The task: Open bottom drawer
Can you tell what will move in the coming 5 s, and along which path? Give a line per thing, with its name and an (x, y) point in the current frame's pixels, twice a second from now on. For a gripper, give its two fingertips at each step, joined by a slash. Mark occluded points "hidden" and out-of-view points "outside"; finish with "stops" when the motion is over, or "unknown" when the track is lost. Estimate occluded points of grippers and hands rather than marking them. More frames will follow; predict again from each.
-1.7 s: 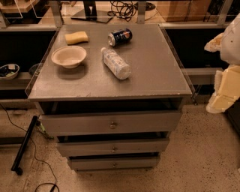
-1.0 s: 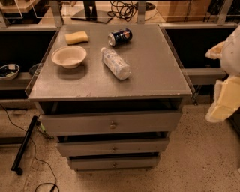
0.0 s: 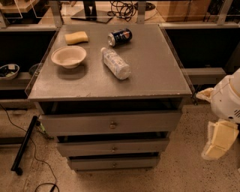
white robot gripper with yellow fingers: (197, 95)/(205, 157) (194, 101)/(200, 164) (186, 112)/(191, 173) (175, 126)/(179, 185) (168, 136)/(171, 190) (164, 141)/(167, 190) (163, 145)/(168, 190) (161, 149)/(166, 190) (160, 146)/(160, 190) (159, 144)/(155, 190) (155, 146)/(152, 190)

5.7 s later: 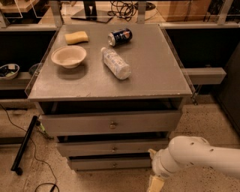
white robot gripper with yellow fingers: (149, 151)/(151, 190) (146, 154)/(149, 190) (144, 156)/(148, 190) (141, 155)/(142, 190) (140, 159)/(142, 190) (144, 162)/(144, 190) (145, 164)/(144, 190) (145, 160)/(143, 190) (145, 159)/(142, 190) (143, 158)/(141, 190) (138, 155)/(137, 185)

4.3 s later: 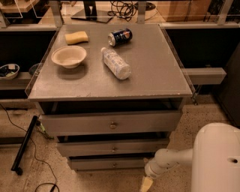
gray wooden drawer with round knob: (114, 161) (114, 161) (114, 161) (114, 161) (114, 161) (114, 161) (114, 163) (114, 164) (114, 166) stops
white robot gripper with yellow fingers: (144, 159)/(142, 190) (140, 156)/(138, 187) (139, 154)/(137, 185) (138, 153)/(135, 183) (137, 154)/(134, 182) (136, 154)/(134, 184) (136, 157)/(134, 188) (136, 159)/(135, 190) (136, 166)/(138, 190) (137, 172)/(142, 190) (138, 170)/(141, 190)

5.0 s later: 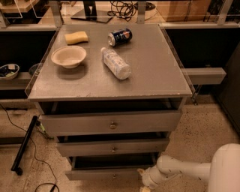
white robot gripper with yellow fingers: (138, 170)/(141, 190) (138, 166)/(140, 190) (138, 165)/(140, 190) (137, 166)/(140, 190) (136, 166)/(140, 190) (136, 167)/(140, 190) (136, 167)/(141, 190) (136, 168)/(141, 190) (136, 169)/(141, 190) (137, 175)/(144, 190) (138, 179)/(146, 190)

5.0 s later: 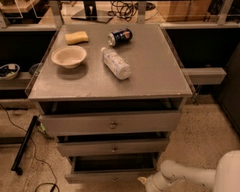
white robot gripper with yellow fingers: (138, 179)/(146, 190) (136, 170)/(143, 190) (136, 166)/(142, 190) (135, 165)/(140, 190) (133, 164)/(137, 190) (132, 167)/(133, 190) (131, 167)/(132, 184) (131, 168)/(132, 180) (131, 168)/(132, 180) (131, 168)/(132, 179) (130, 170)/(131, 178)

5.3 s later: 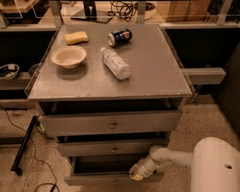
white robot gripper with yellow fingers: (130, 172)/(131, 177) (130, 172)/(131, 176) (130, 177)/(132, 180) (131, 181)/(133, 184) (132, 182)/(133, 185) (133, 178)/(136, 187) (134, 166)/(142, 190) (134, 167)/(142, 190) (135, 171)/(144, 190) (135, 171)/(137, 190) (135, 172)/(135, 188)

